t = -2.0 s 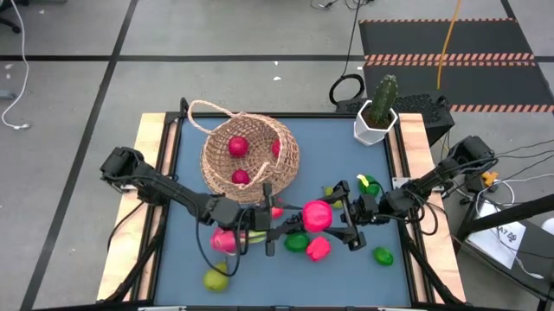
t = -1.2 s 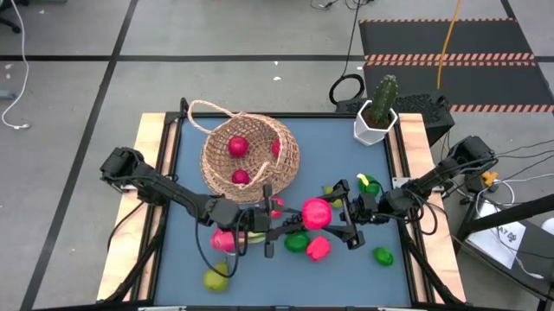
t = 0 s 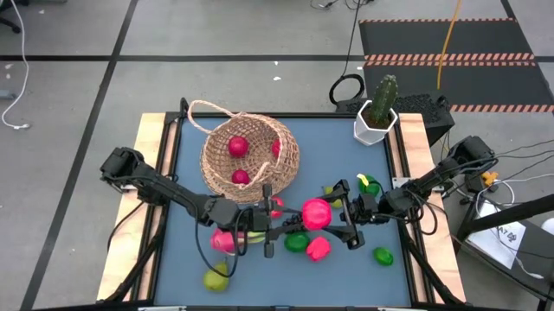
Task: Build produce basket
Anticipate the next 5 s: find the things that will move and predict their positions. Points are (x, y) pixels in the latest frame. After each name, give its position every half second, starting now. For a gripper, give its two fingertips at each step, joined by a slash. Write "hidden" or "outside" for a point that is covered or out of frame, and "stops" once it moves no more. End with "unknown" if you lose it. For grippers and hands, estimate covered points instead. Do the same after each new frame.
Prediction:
large red apple: (316, 213) (316, 214) (316, 215) (317, 217) (314, 218) (295, 191) (276, 165) (262, 139) (249, 128) (250, 136) (254, 147)
robot's left gripper: (301, 214)/(302, 226) (301, 220)/(301, 220) (301, 220)/(301, 220) (301, 221)/(301, 221) (299, 220)/(299, 220) (281, 210)/(281, 211) (261, 170)/(261, 170) (249, 137)/(249, 137) (239, 126)/(239, 126) (239, 137)/(239, 137) (245, 148)/(245, 148)

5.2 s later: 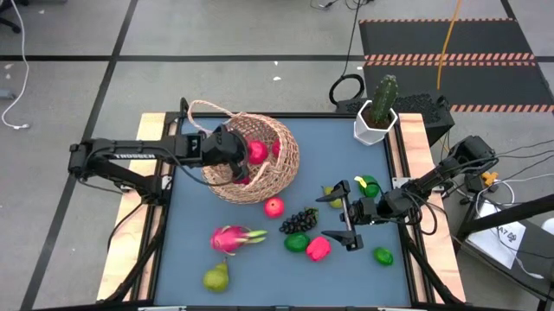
robot's left gripper: (249, 150)/(249, 151) (252, 151)/(252, 151) (254, 154)/(255, 155) (253, 154)/(255, 156) (251, 149)/(256, 156) (246, 145)/(251, 153) (236, 156)/(240, 166) (239, 174)/(243, 185) (237, 182)/(240, 193) stops
robot's right gripper: (321, 231)/(316, 201) (321, 231)/(315, 201) (321, 232)/(315, 202) (321, 232)/(315, 202) (321, 232)/(315, 202) (317, 229)/(313, 200) (310, 229)/(309, 203) (290, 225)/(298, 202) (268, 223)/(280, 202) (270, 223)/(281, 202) (273, 216)/(285, 197)

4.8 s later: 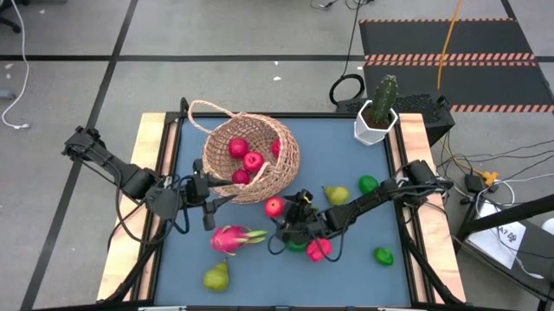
red-yellow apple: (274, 206) (274, 206) (273, 207) (273, 207) (271, 209) (272, 210) (274, 210) (277, 208) (288, 223) (299, 230) (304, 234)
robot's right gripper: (271, 217)/(283, 197) (271, 215)/(283, 196) (267, 216)/(278, 198) (267, 214)/(277, 198) (266, 218)/(275, 201) (264, 221)/(273, 203) (267, 223)/(273, 202) (273, 220)/(277, 196) (286, 239)/(285, 214) (298, 247)/(296, 222) (304, 247)/(302, 224)

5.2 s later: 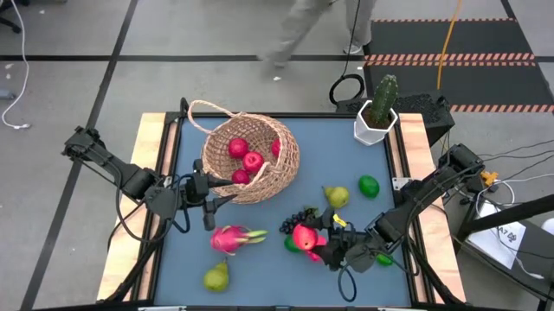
red-yellow apple: (305, 236) (305, 234) (305, 235) (305, 234) (305, 235) (301, 236) (299, 237) (298, 237) (298, 236) (298, 234) (293, 222)
robot's right gripper: (305, 246)/(302, 225) (306, 241)/(299, 228) (307, 239)/(299, 230) (306, 242)/(300, 227) (303, 247)/(303, 222) (298, 248)/(304, 225) (295, 250)/(300, 226) (295, 250)/(299, 225) (294, 247)/(298, 221) (294, 248)/(298, 221) (288, 237)/(293, 210)

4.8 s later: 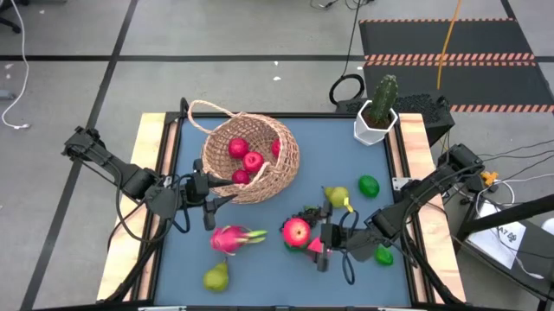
red-yellow apple: (296, 232) (287, 207) (280, 167) (263, 131) (248, 125) (252, 132) (256, 139) (262, 164) (263, 171) stops
robot's right gripper: (292, 245)/(296, 218) (283, 219)/(288, 194) (275, 178)/(283, 154) (260, 137)/(268, 116) (243, 136)/(250, 117) (250, 141)/(257, 123) (251, 146)/(258, 125) (252, 146)/(259, 124) (275, 161)/(282, 135) (309, 212)/(311, 183) (321, 251)/(318, 224)

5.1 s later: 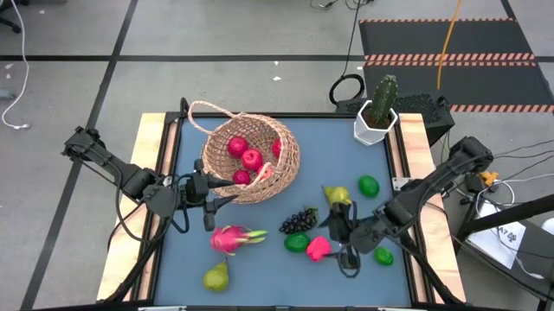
red bell pepper: (318, 248) (318, 248) (318, 248) (318, 248) (318, 248) (318, 249) (317, 249) (318, 251) (320, 250) (316, 237) (315, 232)
robot's left gripper: (236, 184)/(239, 196) (236, 184)/(239, 196) (240, 181)/(243, 192) (243, 179)/(246, 190) (243, 179)/(246, 190) (243, 179)/(246, 190) (243, 179)/(246, 190) (244, 180)/(247, 191) (244, 189)/(247, 201) stops
robot's right gripper: (322, 255)/(319, 227) (321, 259)/(316, 233) (325, 261)/(317, 236) (322, 263)/(313, 240) (324, 261)/(314, 238) (323, 261)/(314, 239) (321, 257)/(314, 239) (321, 260)/(314, 242) (323, 259)/(316, 241) (320, 246)/(313, 226) (323, 241)/(315, 219)

